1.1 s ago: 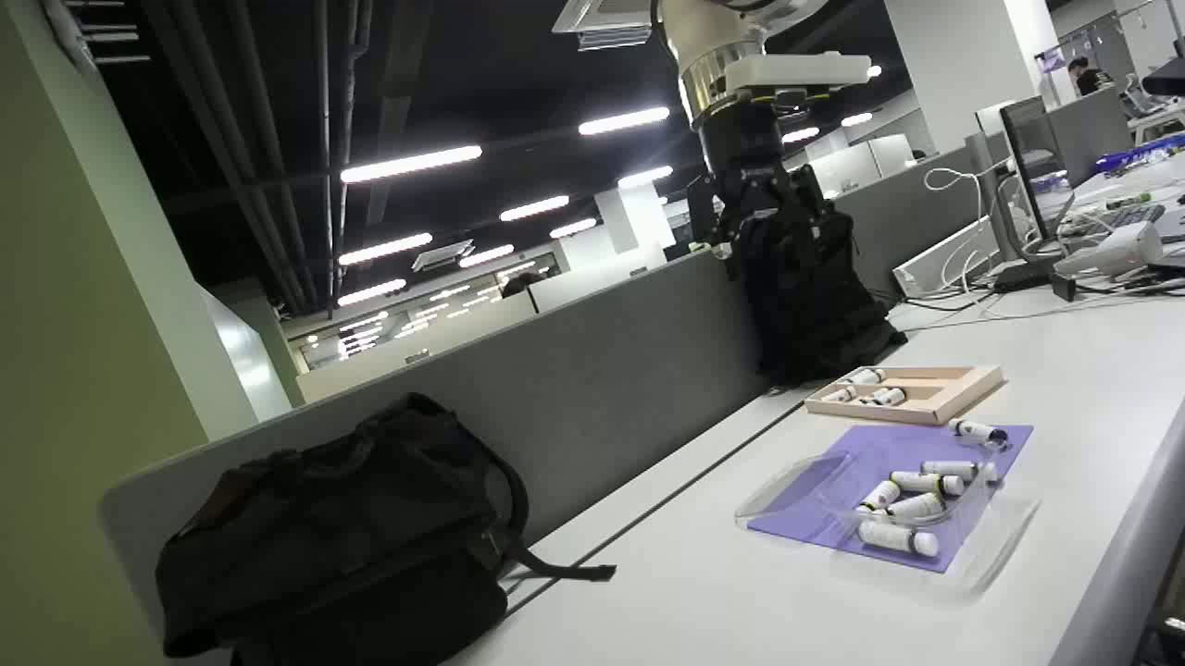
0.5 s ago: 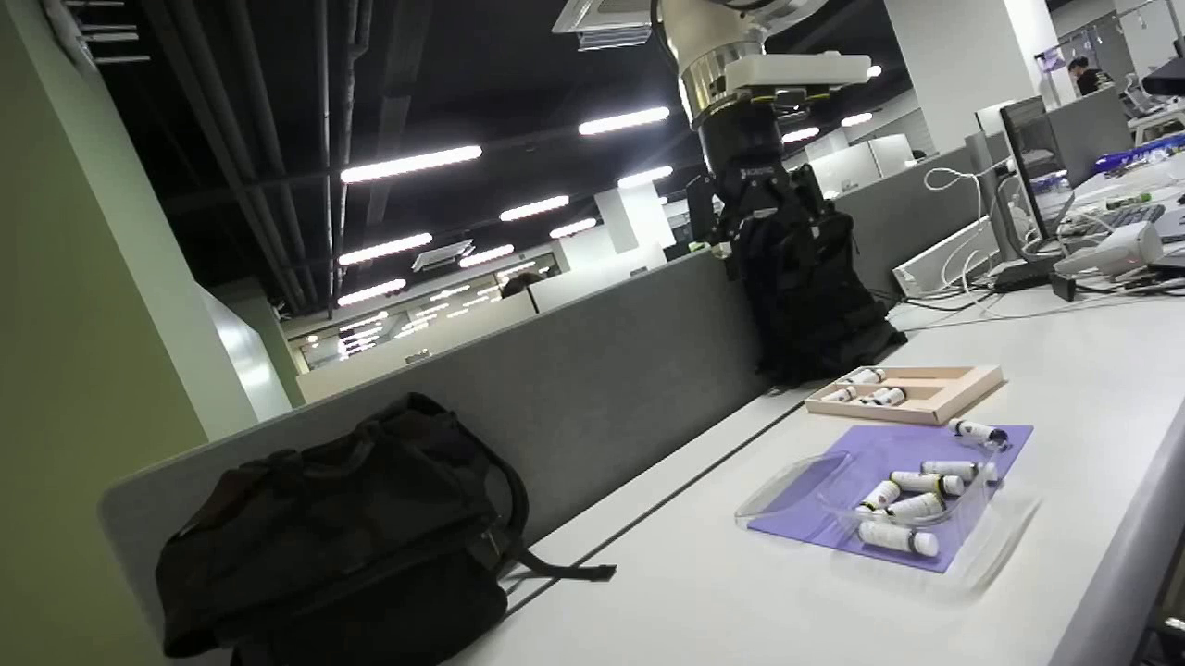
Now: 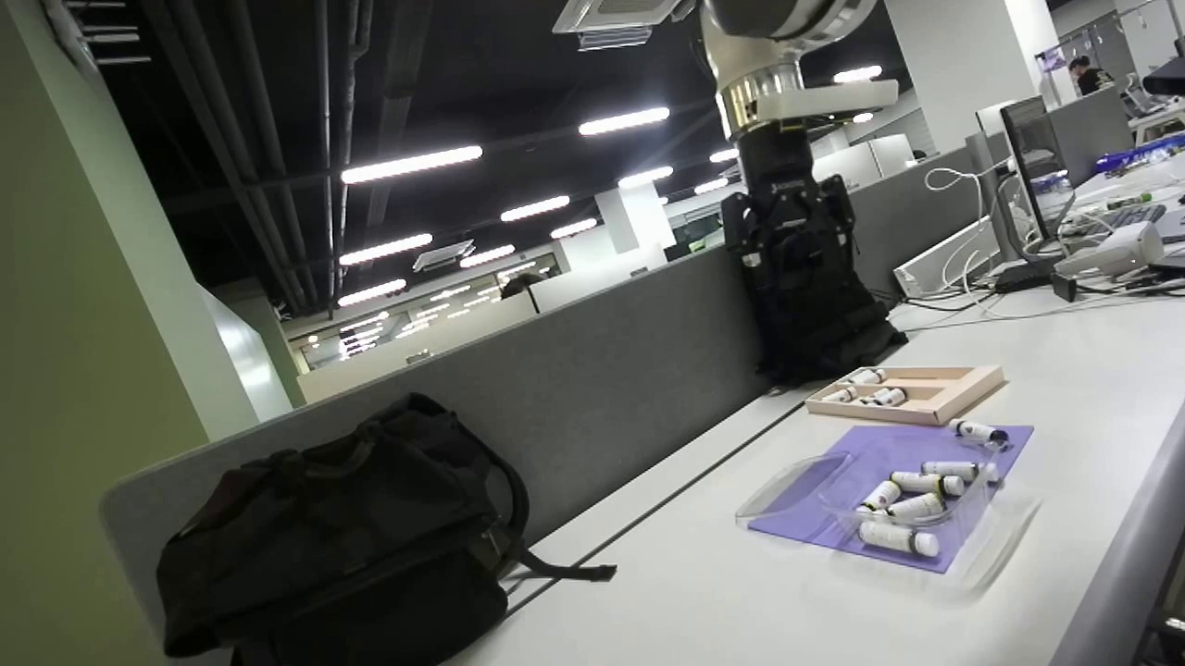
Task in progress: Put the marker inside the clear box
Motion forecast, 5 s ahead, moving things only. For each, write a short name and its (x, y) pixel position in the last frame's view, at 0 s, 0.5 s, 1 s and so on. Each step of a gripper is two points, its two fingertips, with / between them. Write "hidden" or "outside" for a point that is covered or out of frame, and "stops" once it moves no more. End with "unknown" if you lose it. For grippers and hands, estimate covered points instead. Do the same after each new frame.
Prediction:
black two-finger gripper: (761, 287)/(854, 259) (825, 299)/(908, 271) (889, 312)/(963, 284) (947, 341)/(1013, 312) (974, 398)/(1033, 368) (970, 430)/(1024, 406) (968, 437)/(1015, 424) (988, 433)/(1015, 424) (978, 428)/(1016, 410) (965, 425)/(1015, 397) (951, 443)/(997, 421)

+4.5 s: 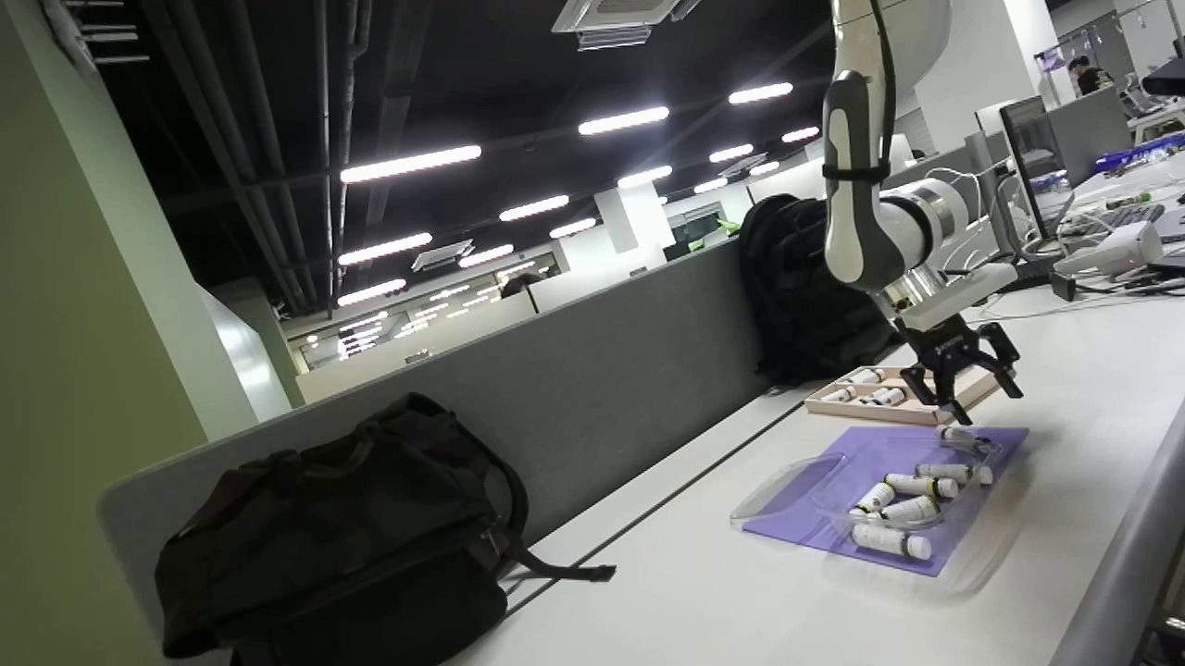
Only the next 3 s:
white marker with dark bands: (966, 440) (962, 444) (957, 445) (956, 424) (916, 413) (866, 404) (936, 496)
black two-finger gripper: (966, 424)/(1016, 396) (952, 441)/(999, 420) (940, 454)/(982, 438) (947, 435)/(972, 423) (908, 426)/(930, 415) (857, 420)/(879, 409) (879, 394)/(932, 376)

